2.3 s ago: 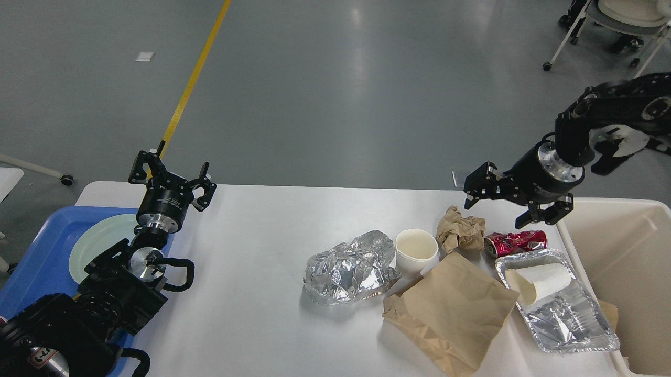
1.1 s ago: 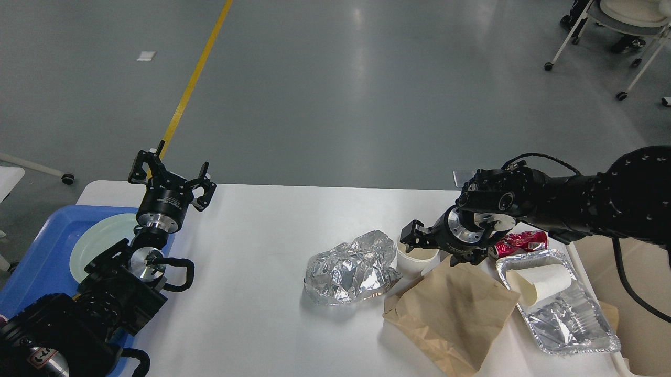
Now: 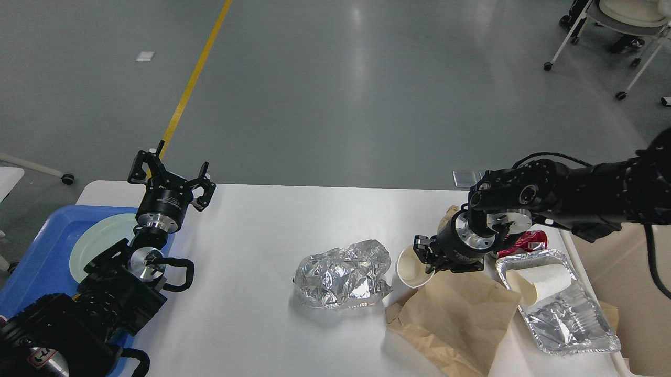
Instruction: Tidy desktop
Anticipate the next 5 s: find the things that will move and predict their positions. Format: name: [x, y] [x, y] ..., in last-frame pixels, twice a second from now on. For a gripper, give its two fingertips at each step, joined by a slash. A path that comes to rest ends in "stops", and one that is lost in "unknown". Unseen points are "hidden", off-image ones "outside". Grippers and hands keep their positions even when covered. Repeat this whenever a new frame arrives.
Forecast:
white paper cup: [417, 266] [484, 169] [572, 140] [649, 195] hidden hidden hidden hidden hidden hidden hidden
robot's right gripper: [431, 265]/[431, 265] [493, 155]/[493, 155] [595, 150]/[595, 150] [649, 215]/outside [643, 250]/outside [599, 223]/[634, 255] [514, 153]/[555, 174] [438, 199]/[488, 205] [454, 299]/[501, 310] [464, 328]/[512, 340] [483, 316]/[533, 327]

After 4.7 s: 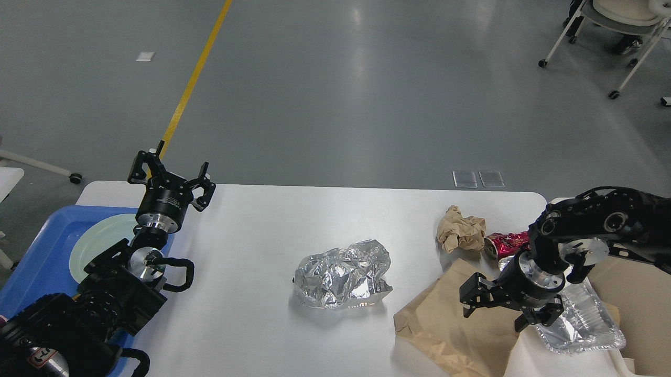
brown paper bag: [461, 318] [461, 318] [464, 323] [450, 322] [490, 215] [648, 140] [660, 266] [642, 338] stops
robot's right gripper: [469, 317]/[516, 329] [486, 326]/[536, 338] [505, 343]/[505, 343] [481, 333]/[481, 333] [529, 182]/[529, 182] outside outside [615, 197]/[657, 225] [443, 155]/[492, 159] [397, 236]/[444, 241] [362, 277]/[403, 284]

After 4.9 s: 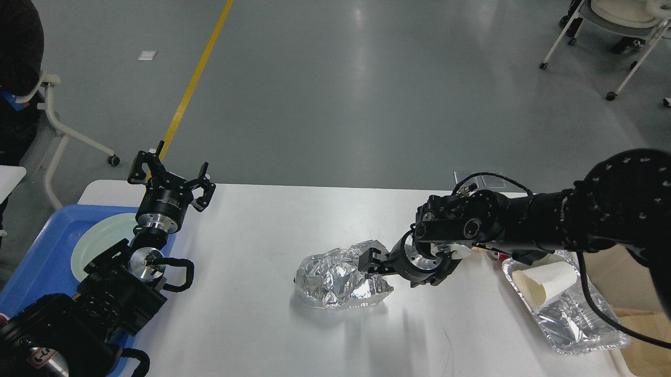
crumpled aluminum foil: [342, 275] [342, 275] [345, 267] [359, 224] [413, 126] [575, 186] [634, 264] [602, 280] [601, 276] stops
robot's right gripper: [366, 277]/[407, 284] [359, 280]/[396, 282] [378, 288]/[378, 288] [378, 284]/[378, 284] [445, 153]/[445, 153] [640, 204]/[640, 204] outside [614, 204]/[657, 232] [511, 142]/[566, 145] [548, 214]/[605, 226] [600, 336]/[655, 372]

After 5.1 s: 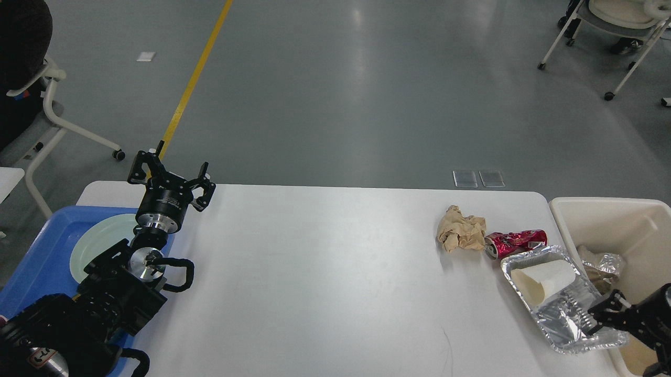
aluminum foil tray: [564, 299] [563, 299] [562, 306] [565, 316] [596, 306] [607, 249] [613, 178] [647, 200] [623, 321] [617, 331] [616, 331]
white paper cup: [544, 283] [543, 283] [546, 288] [560, 307] [579, 287] [594, 234] [614, 175] [640, 189] hidden [605, 310] [605, 310]
robot's right gripper: [594, 337]/[647, 374] [586, 336]/[630, 375] [606, 362]/[606, 362] [604, 357]/[604, 357] [645, 354]/[645, 354] [651, 299]/[651, 299] [630, 171]/[630, 171] outside outside [609, 181]/[645, 214] [421, 140]/[465, 151]

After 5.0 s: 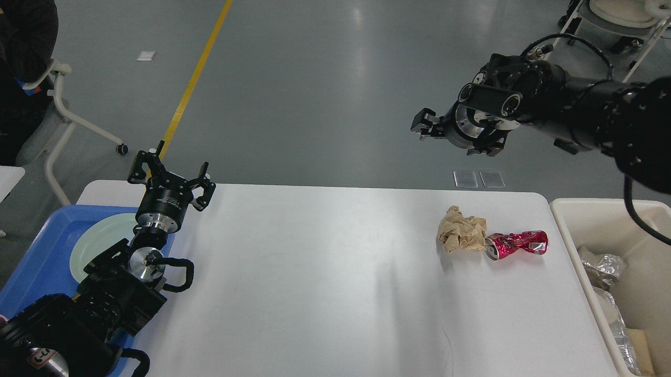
crumpled brown paper ball: [460, 230] [460, 230] [460, 230] [460, 230] [460, 230] [460, 230] [458, 227] [459, 212] [486, 136] [559, 162] [652, 262]
robot's right gripper: [419, 141]/[464, 152] [420, 182]/[478, 177] [461, 197]/[506, 207] [457, 199]/[497, 214] [444, 213]/[481, 228] [449, 227]/[471, 236] [457, 242]/[457, 242] [456, 224]/[456, 224] [492, 139]/[492, 139] [604, 165]/[604, 165] [647, 250]/outside

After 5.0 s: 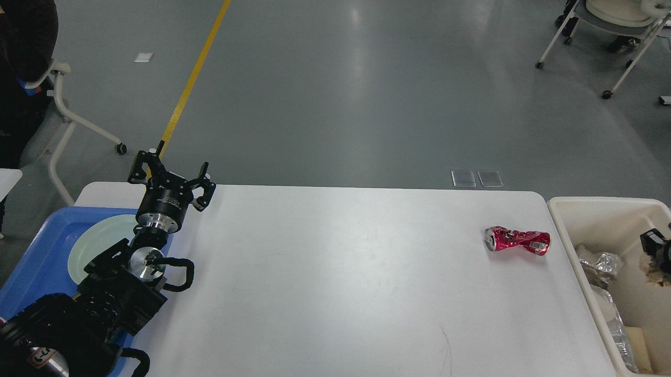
crumpled brown paper ball: [657, 268] [619, 339] [625, 346] stops
robot's right gripper: [646, 252]/outside [607, 225]/[642, 260] [489, 134]/[535, 151] [416, 148]/[477, 149] [469, 155]/[510, 175] [514, 186]/[535, 221] [504, 201]/[521, 237] [507, 204]/[523, 241] [510, 203]/[524, 240] [520, 219]/[533, 257] [512, 222]/[517, 250]

